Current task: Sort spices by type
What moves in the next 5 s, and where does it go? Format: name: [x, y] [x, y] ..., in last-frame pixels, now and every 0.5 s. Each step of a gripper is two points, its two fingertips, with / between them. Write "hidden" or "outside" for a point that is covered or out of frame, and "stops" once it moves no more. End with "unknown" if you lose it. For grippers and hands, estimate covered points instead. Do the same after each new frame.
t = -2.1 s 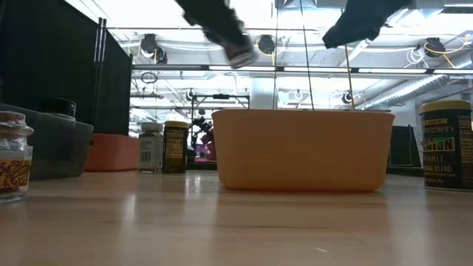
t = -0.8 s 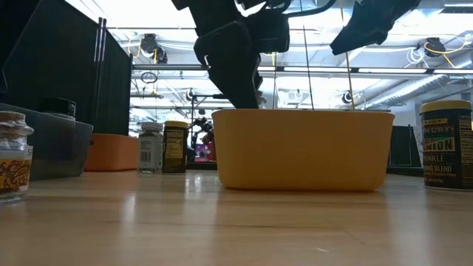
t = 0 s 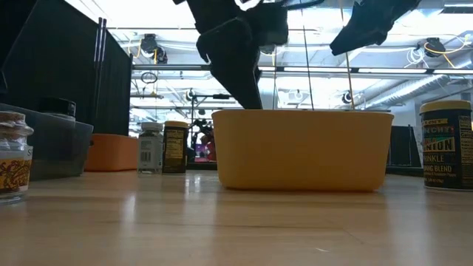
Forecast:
robot's left gripper: [261, 117]/[260, 116] [249, 47]/[248, 45] [200, 30]/[198, 29] outside outside outside outside outside/[148, 2] outside/[148, 5] outside/[150, 4] [179, 2]/[177, 1]
robot's right gripper: [330, 49]/[333, 54] [330, 48]/[333, 53] [325, 58]/[330, 64] [326, 64]/[335, 70] [342, 86]/[354, 94] [337, 107]/[356, 112] [332, 110]/[352, 115] [334, 111]/[355, 115] [335, 138]/[357, 141] [326, 131]/[338, 132] [264, 42]/[271, 52]

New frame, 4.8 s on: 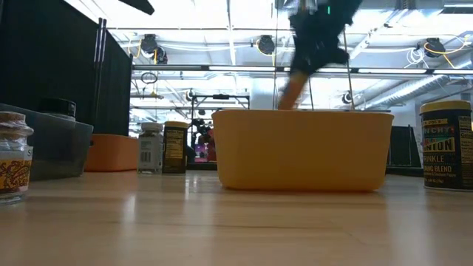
orange spice bottle with black cap: [293, 88] [239, 40] [237, 38] [232, 20] [234, 28] [232, 16] [224, 0] hidden [237, 1] [260, 5] [269, 11]
robot's left gripper: [153, 10]/[155, 11] [216, 8]/[217, 7] [230, 40]/[236, 45] [235, 41]/[241, 46] [236, 44]/[238, 47] [251, 18]/[253, 13] outside outside outside outside outside
robot's right gripper: [287, 72]/[296, 78] [243, 18]/[251, 31] [240, 12]/[248, 25] [234, 0]/[242, 16] outside/[251, 9] outside outside outside outside outside [259, 3]/outside

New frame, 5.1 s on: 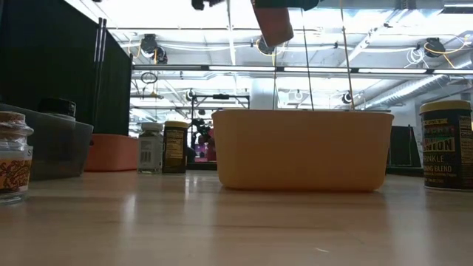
orange spice bottle with black cap: [271, 12] [271, 12] [264, 12] [221, 5] [145, 2] [87, 29] [37, 64] [11, 88] [5, 116] [4, 126] [4, 129]
robot's left gripper: outside outside outside outside outside [30, 27]/outside [42, 78]/[26, 69] [41, 85]/[23, 76] [35, 112]/[24, 106] [35, 113]/[23, 105] [27, 115]/[15, 106]
robot's right gripper: [260, 4]/[265, 0] [259, 4]/[265, 1] [255, 1]/outside outside outside outside/[280, 11] [268, 6]/[278, 16] stops

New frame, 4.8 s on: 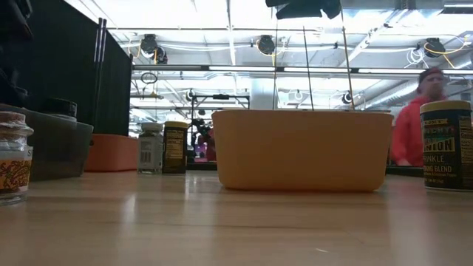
orange spice bottle with black cap: [4, 129] [4, 129] [4, 129] [7, 129] [12, 130] stops
robot's left gripper: [29, 114]/[18, 105] [27, 115]/[14, 104] outside outside outside outside [76, 6]/[75, 5] outside [176, 42]/[176, 42] [177, 50]/[177, 50] [177, 50]/[177, 50]
robot's right gripper: [267, 5]/[277, 16] [267, 4]/[277, 16] [267, 4]/[277, 16] [267, 4]/[276, 16] [267, 5]/[277, 17] [268, 6]/[277, 18] [269, 22]/[281, 33] [287, 61]/[301, 69] [327, 79]/[338, 85] [421, 75]/[432, 82] outside

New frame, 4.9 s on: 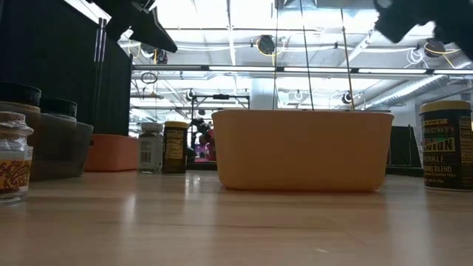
glass seasoning jar with white label and cap: hidden hidden hidden hidden hidden [457, 127] [399, 103] [384, 104] [402, 118] [414, 130] [411, 133]
robot's left gripper: [177, 50]/[177, 50] [177, 50]/[177, 50] [177, 50]/[177, 50] [177, 50]/[177, 50] [177, 49]/[177, 50] [182, 44]/[182, 44] [189, 35]/[188, 35] [190, 31]/[190, 31] [191, 29]/[191, 28] stops
robot's right gripper: outside outside outside outside outside outside [397, 65]/[410, 91] [404, 81]/[390, 95] [436, 99]/[405, 112] [430, 101]/[397, 114] [415, 69]/[386, 86]

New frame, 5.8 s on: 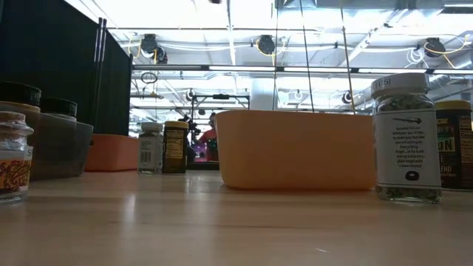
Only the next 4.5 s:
robot's left gripper: outside outside [336, 4]/outside [238, 94]/[237, 94] [226, 125]/[226, 125] [223, 132]/[222, 132] [209, 92]/[209, 92] outside [397, 24]/[416, 7] [384, 46]/[408, 21]

